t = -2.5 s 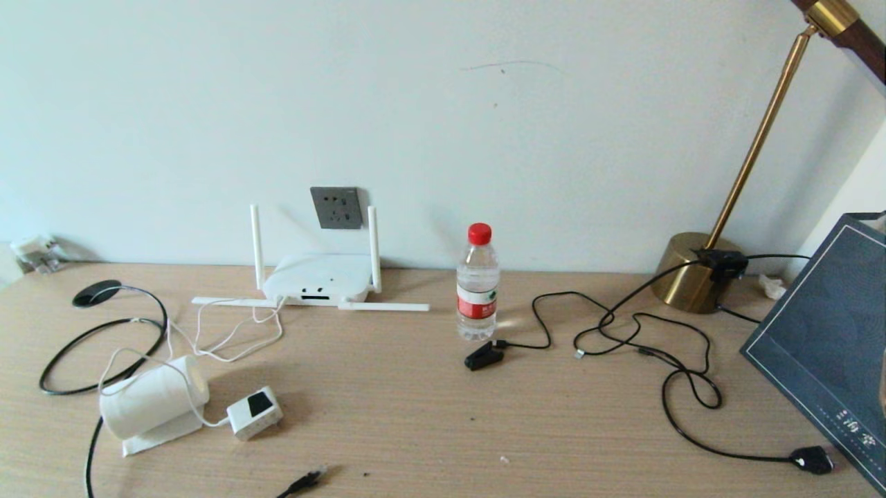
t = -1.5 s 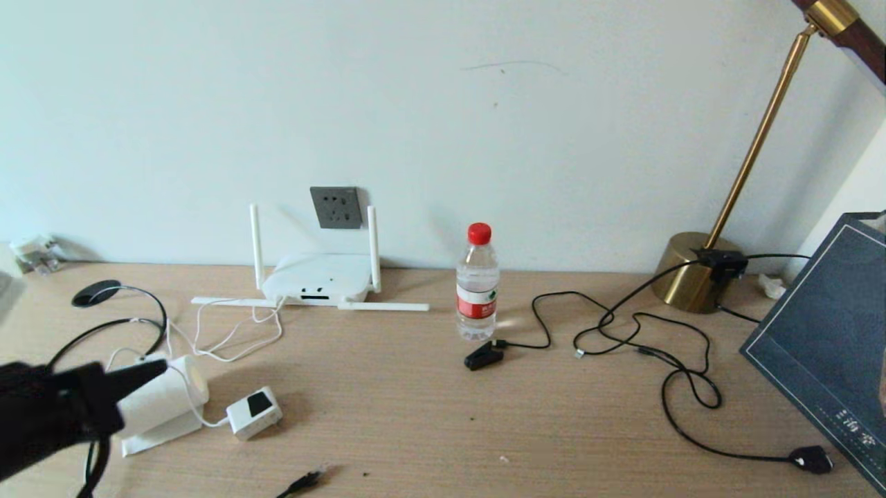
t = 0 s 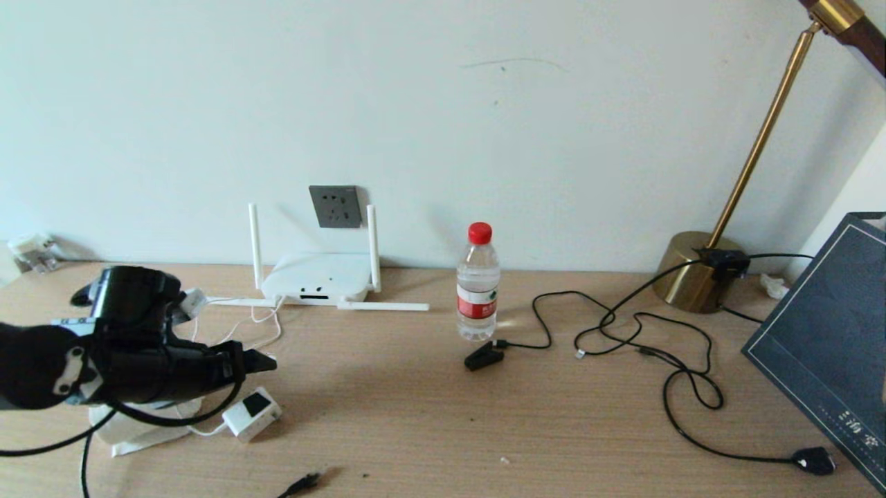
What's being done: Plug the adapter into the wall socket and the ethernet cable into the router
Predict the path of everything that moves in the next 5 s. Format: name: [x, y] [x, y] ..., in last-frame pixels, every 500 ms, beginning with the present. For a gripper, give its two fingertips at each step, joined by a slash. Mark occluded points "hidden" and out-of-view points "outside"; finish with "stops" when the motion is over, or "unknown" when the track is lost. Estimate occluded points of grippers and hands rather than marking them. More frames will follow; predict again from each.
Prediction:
white power adapter: [255, 414] [255, 414] [255, 414] [255, 414] [255, 414] [255, 414] [254, 411] [246, 396] [239, 383] hidden hidden
robot's left gripper: [197, 380]/[258, 361] [212, 390]/[278, 379] [216, 377]/[281, 381] [227, 387]/[285, 402] [220, 398]/[277, 422] [211, 406]/[269, 433] [230, 410]/[255, 420] [212, 390]/[237, 401] [199, 351]/[223, 371] [189, 343]/[210, 364] [198, 335]/[218, 352]

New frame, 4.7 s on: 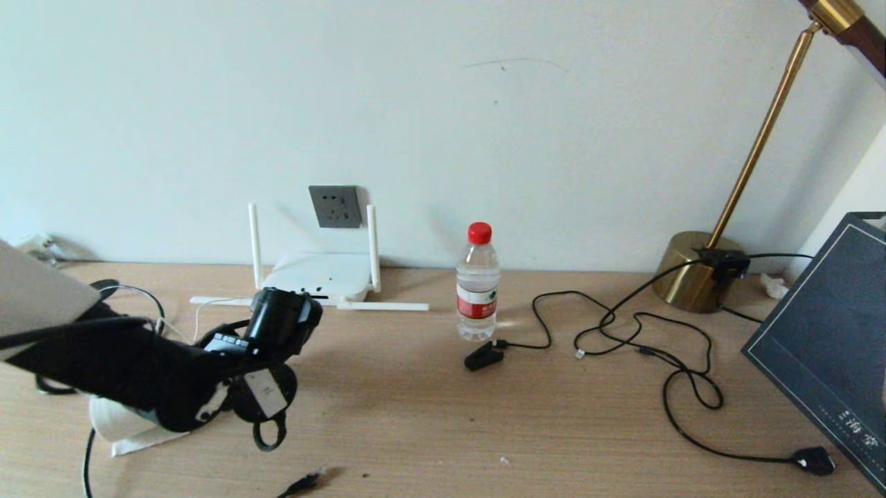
white toilet paper roll: [143, 401] [143, 401] [143, 401] [144, 401] [145, 401] [145, 401] [144, 401] [143, 401] [141, 401] [127, 407] [122, 408]
black ethernet cable: [96, 419] [96, 419] [97, 419] [98, 419] [98, 419] [98, 419] [96, 419] [94, 419] [93, 419] [76, 422] [70, 423]
robot's left gripper: [200, 340]/[220, 360] [201, 339]/[221, 355] [203, 342]/[223, 360] [199, 335]/[235, 366] [214, 332]/[255, 365] [233, 333]/[283, 358] [218, 343]/[287, 348] [202, 360]/[256, 327] [200, 373]/[244, 329] [189, 368]/[234, 324] [194, 371]/[240, 330]

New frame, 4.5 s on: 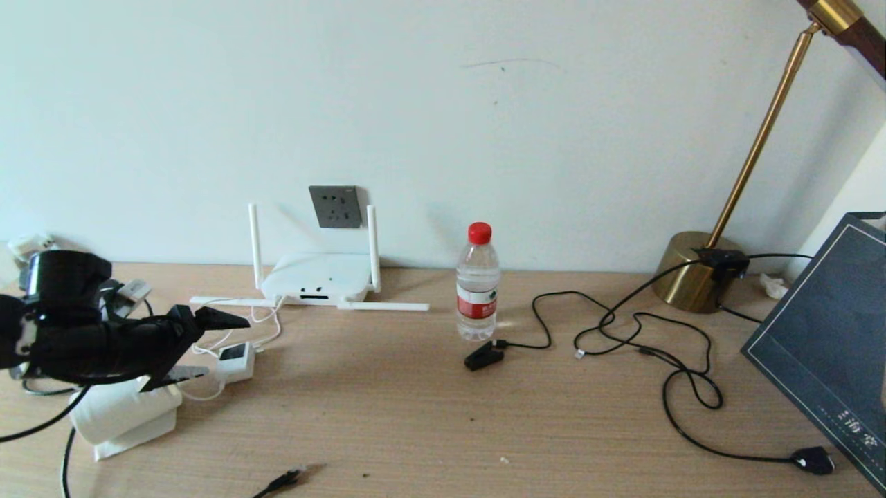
white power adapter: [235, 362] [236, 362] [240, 361] [246, 361] [246, 361] [249, 362] [228, 367] [181, 372] [173, 368] [203, 361] [224, 360]
robot's left gripper: [189, 368]/[234, 325] [195, 370]/[240, 329] [208, 367]/[258, 333] [215, 371]/[271, 344] [198, 375]/[261, 353] [228, 364]/[257, 355] [226, 377]/[254, 373] [117, 366]/[154, 376] [129, 346]/[160, 362] [189, 332]/[213, 349] [211, 336]/[230, 353]

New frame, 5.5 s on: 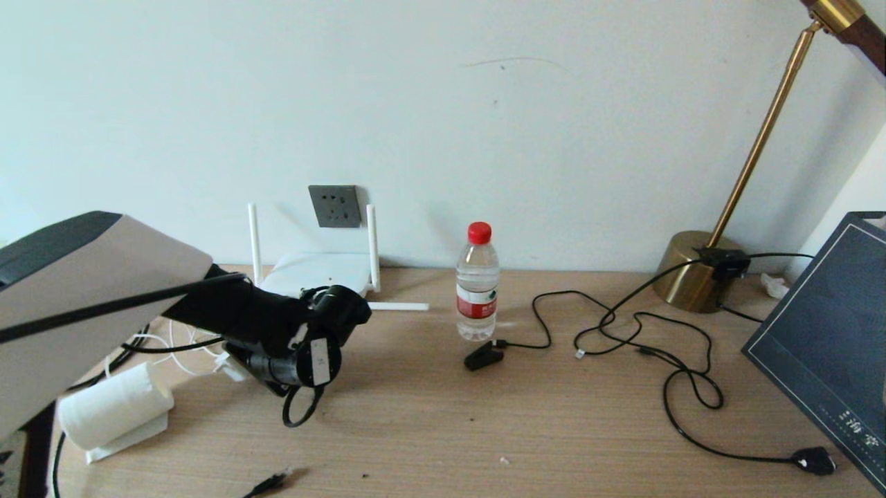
white power adapter: [238, 364] [249, 365] [243, 362] [242, 362] [245, 363] [249, 363] [252, 364] [255, 365] [258, 366] [260, 367] [262, 357]
robot's left gripper: [225, 339]/[244, 356] [232, 340]/[259, 366] [239, 336]/[275, 370] [221, 353]/[283, 373] [208, 373]/[273, 355] [166, 339]/[228, 349] [200, 372]/[258, 380] [254, 388]/[313, 397] [222, 415]/[284, 433] [237, 422]/[302, 435] [227, 413]/[290, 421]

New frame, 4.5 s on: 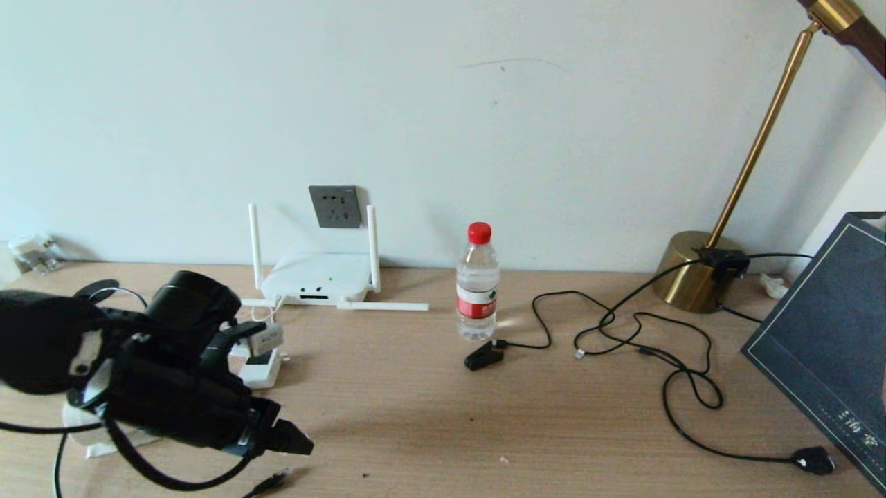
white power adapter: [260, 368] [262, 358] [264, 347] [266, 338] stops
robot's left gripper: [234, 421]/[300, 435] [231, 414]/[294, 422] [195, 386]/[257, 387] [196, 351]/[259, 343] [166, 356]/[236, 348] [211, 375]/[277, 360] [246, 368]/[305, 354] [260, 358]/[317, 344] [256, 355]/[313, 342] [235, 356]/[293, 342] [225, 338]/[283, 325]

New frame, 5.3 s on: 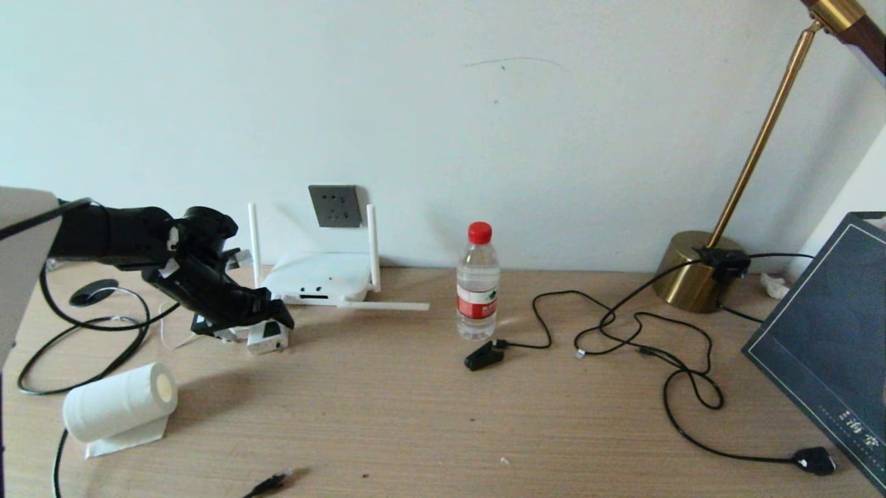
white power adapter: [267, 336] [276, 333] [277, 333] [276, 332] [276, 331] [261, 343] [253, 333] [246, 324] [238, 316] [233, 316] [236, 326]
robot's left gripper: [228, 332]/[285, 321] [242, 329]/[301, 320] [245, 328]/[304, 320] [252, 330]/[298, 324] [259, 329]/[290, 325] [239, 343]/[273, 338] [225, 346]/[261, 343] [223, 292]/[259, 286] [215, 294]/[251, 289] [208, 312]/[242, 308] [215, 324]/[248, 320]

